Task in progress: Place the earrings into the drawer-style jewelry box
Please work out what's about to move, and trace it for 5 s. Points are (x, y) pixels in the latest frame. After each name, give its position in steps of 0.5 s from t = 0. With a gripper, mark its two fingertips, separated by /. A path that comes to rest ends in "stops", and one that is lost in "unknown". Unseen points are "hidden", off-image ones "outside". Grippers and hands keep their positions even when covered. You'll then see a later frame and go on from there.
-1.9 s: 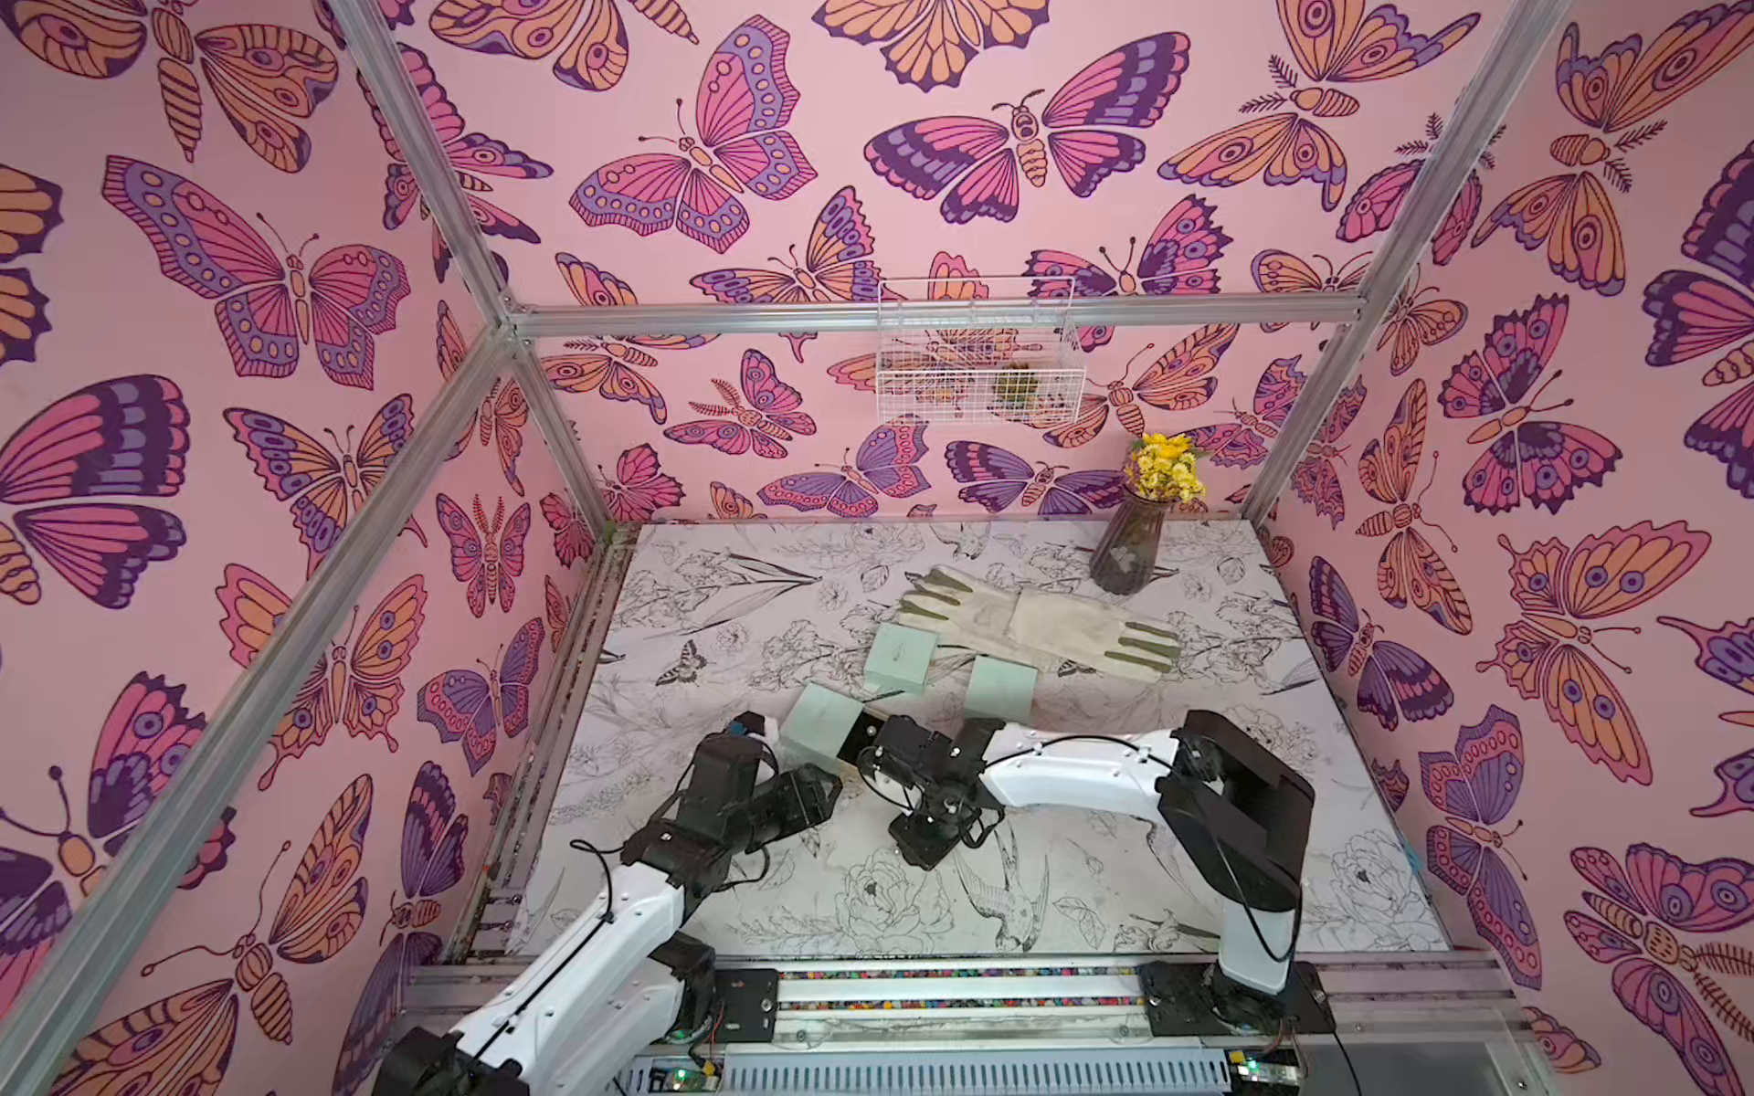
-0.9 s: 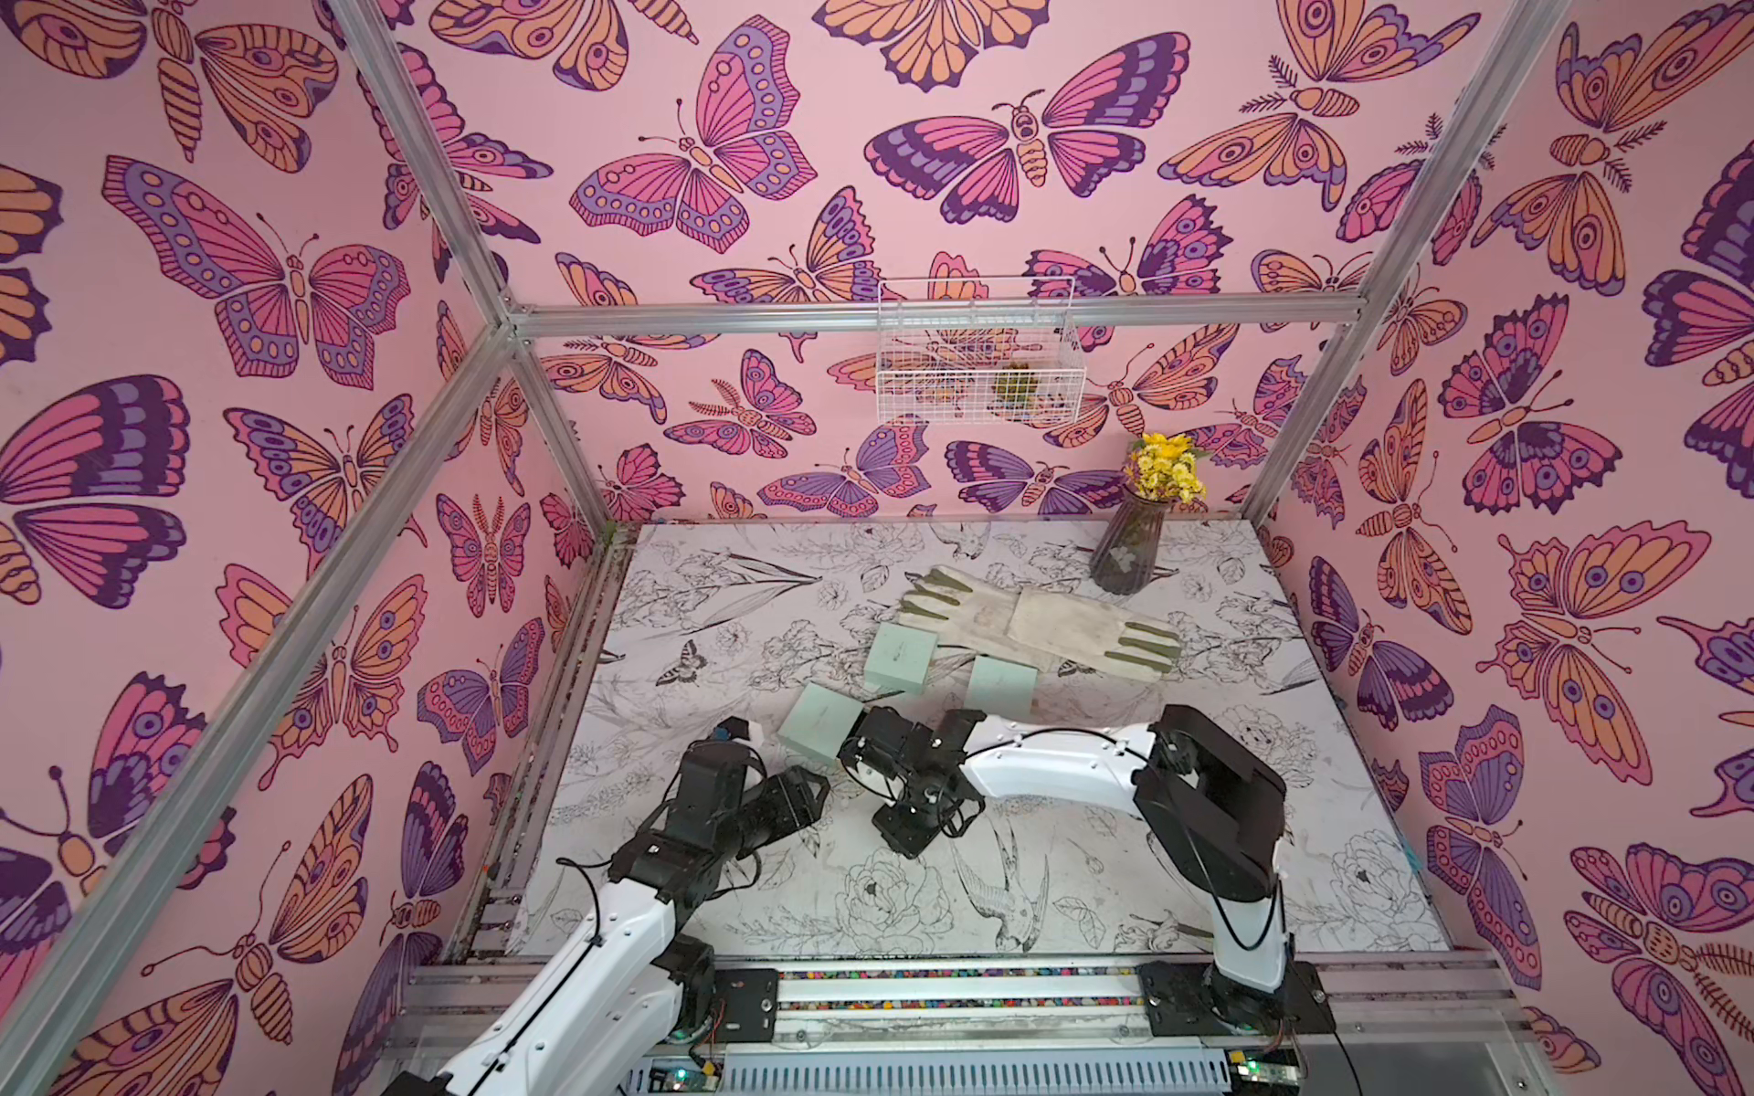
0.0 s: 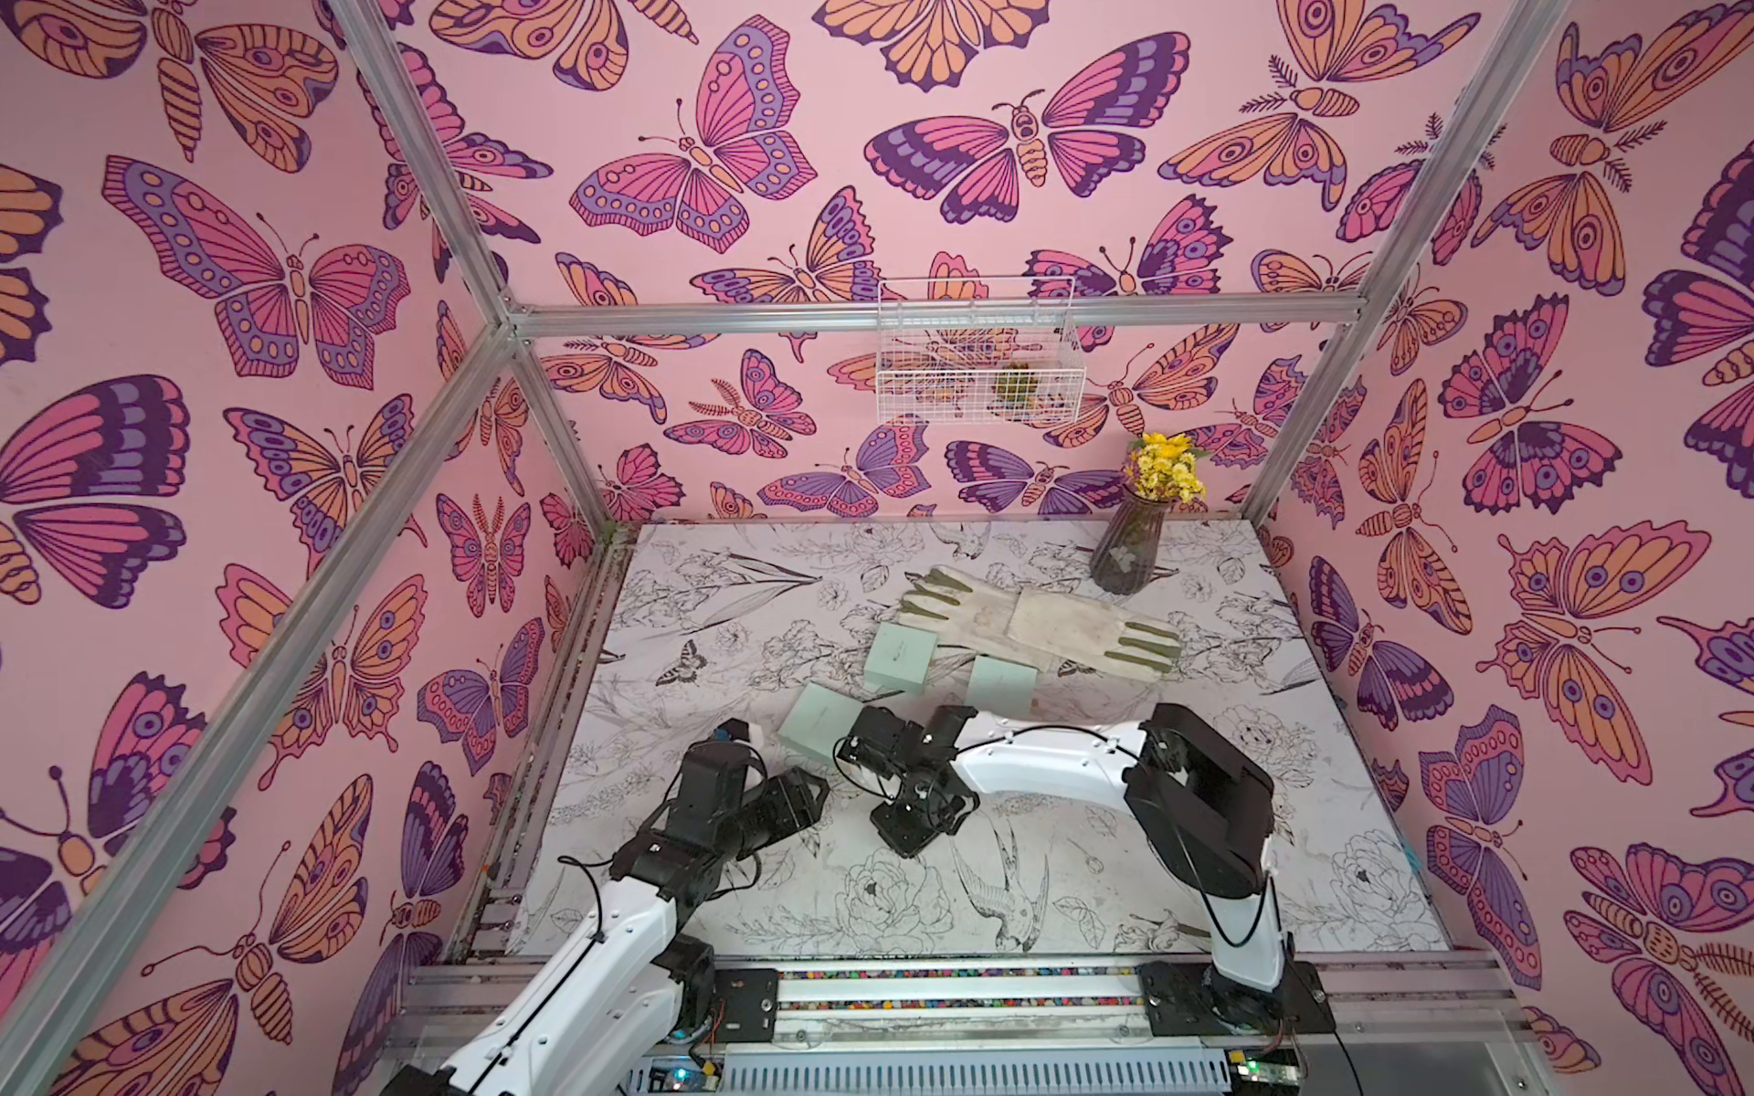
robot's left gripper: (787, 804)/(825, 785) (787, 806)/(824, 787) (787, 806)/(824, 787) (786, 806)/(823, 787) (785, 806)/(822, 787) (785, 805)/(822, 787) (804, 757)/(841, 741) (816, 721)/(850, 704) stops
robot's right gripper: (895, 850)/(910, 837) (890, 851)/(907, 841) (884, 851)/(900, 843) (884, 850)/(898, 843) (886, 849)/(897, 843) (889, 847)/(896, 843) (895, 776)/(902, 774) (866, 737)/(872, 735) stops

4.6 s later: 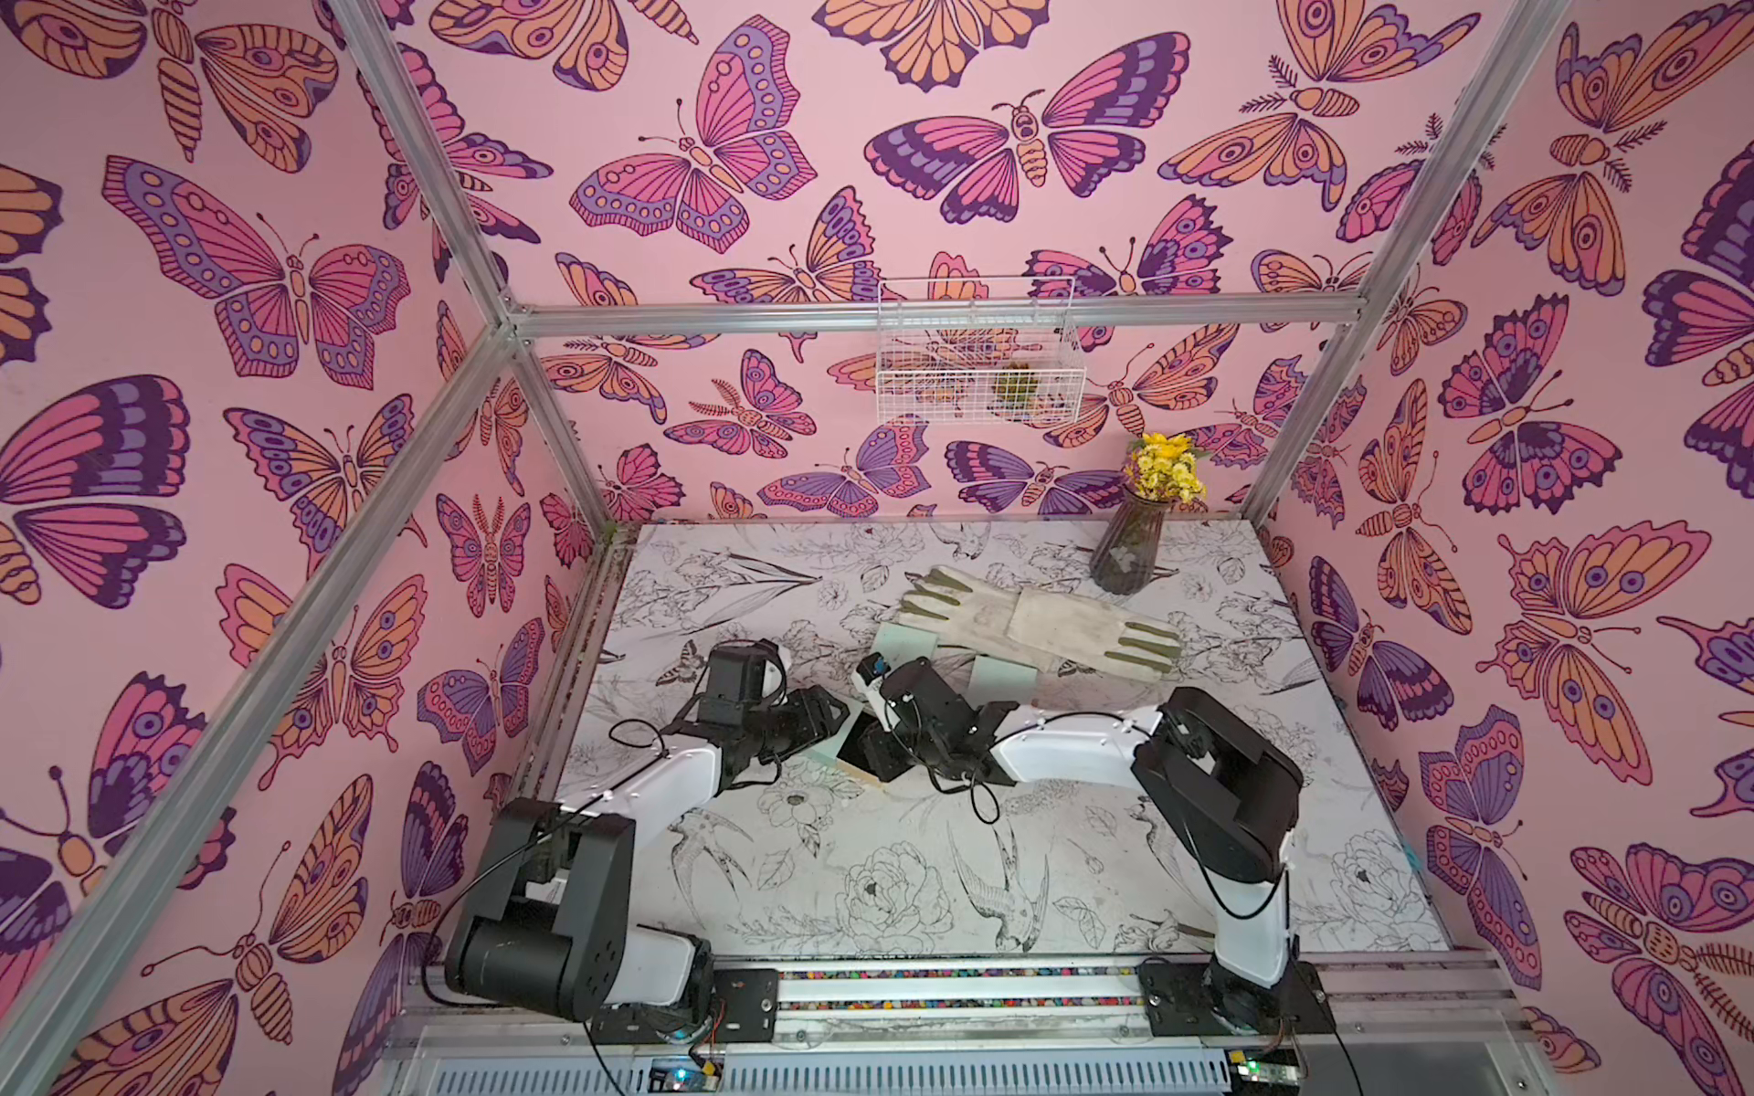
robot's left gripper: (815, 728)/(847, 710) (816, 728)/(848, 710) (816, 728)/(848, 711) (816, 729)/(848, 711) (816, 729)/(848, 712) (818, 729)/(850, 711) (798, 695)/(832, 677) (793, 710)/(830, 690) (803, 716)/(838, 695) (813, 725)/(847, 704) (772, 697)/(823, 672)
robot's right gripper: (860, 744)/(865, 740) (859, 753)/(864, 749) (858, 754)/(864, 750) (859, 755)/(865, 751) (858, 756)/(867, 750) (860, 748)/(872, 740) (914, 723)/(916, 723) (912, 749)/(912, 749) (887, 742)/(887, 742) (875, 746)/(879, 745) (921, 735)/(933, 731)

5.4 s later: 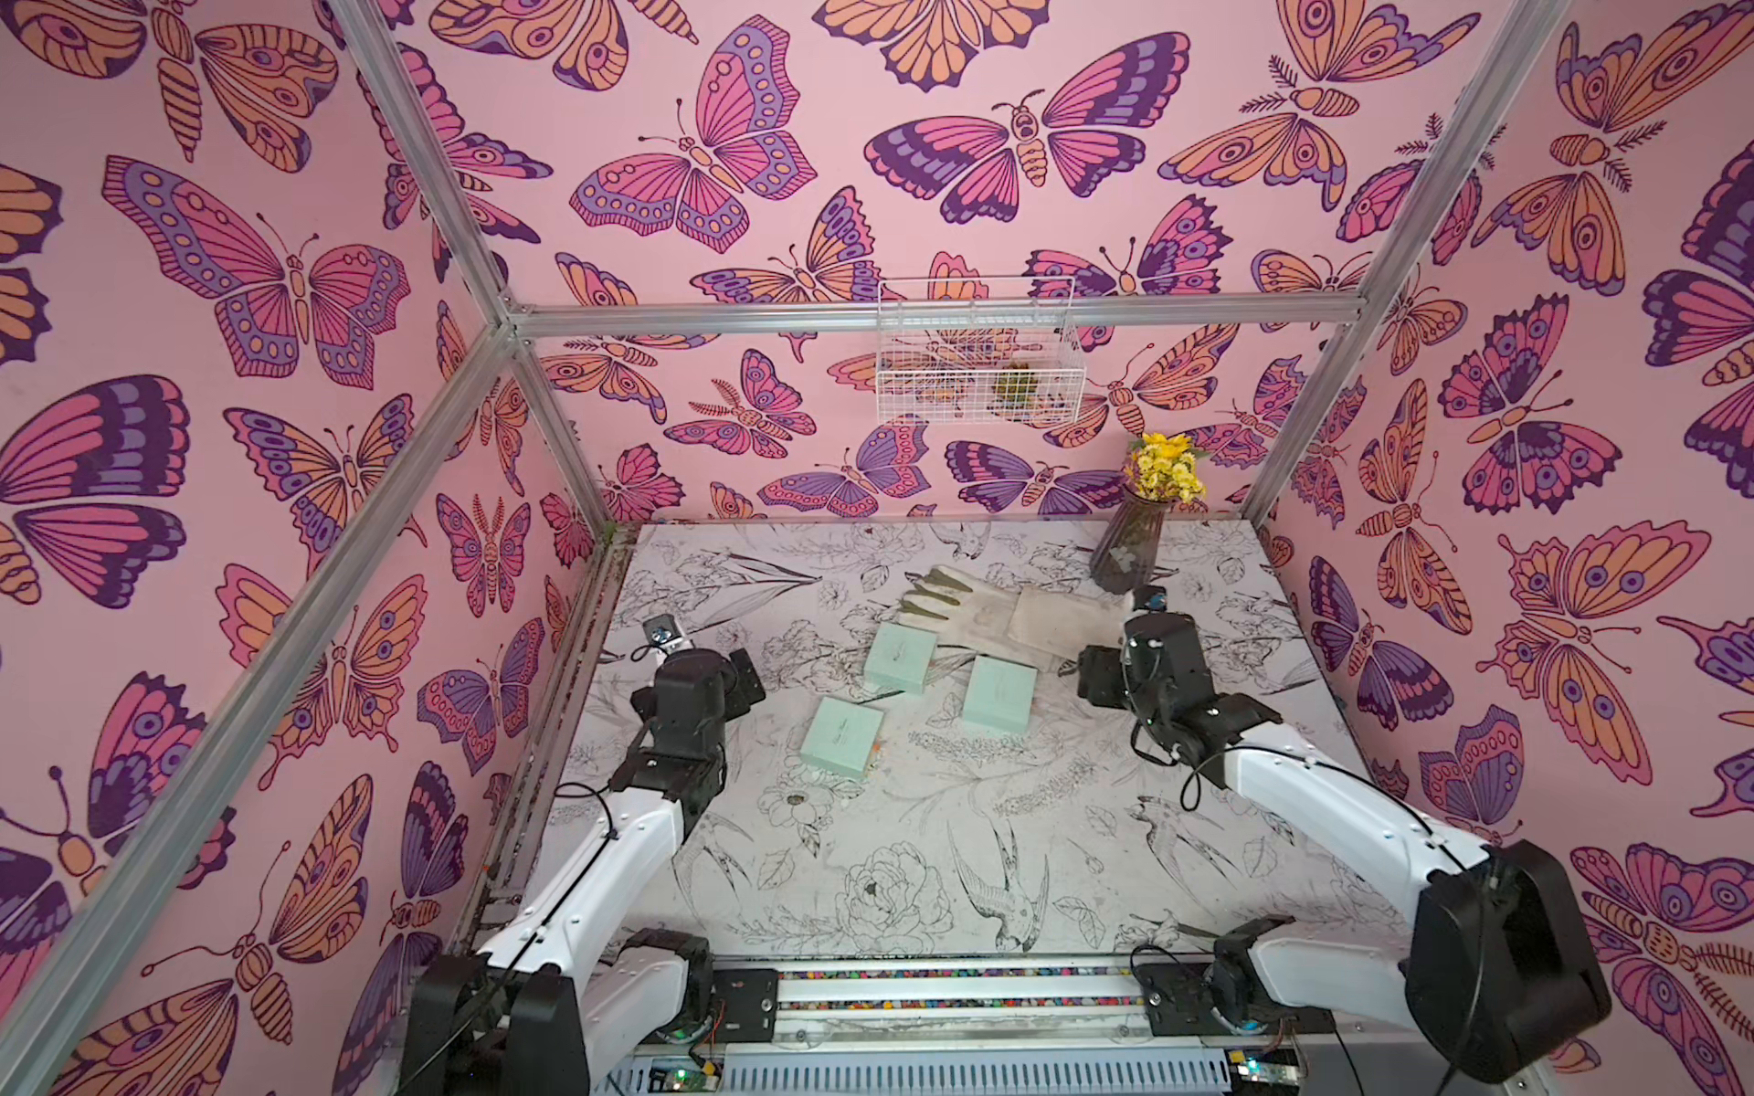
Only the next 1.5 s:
robot's right gripper: (1079, 658)/(1126, 663) (1180, 651)/(1252, 671) (1148, 667)/(1217, 675) (1148, 660)/(1215, 668)

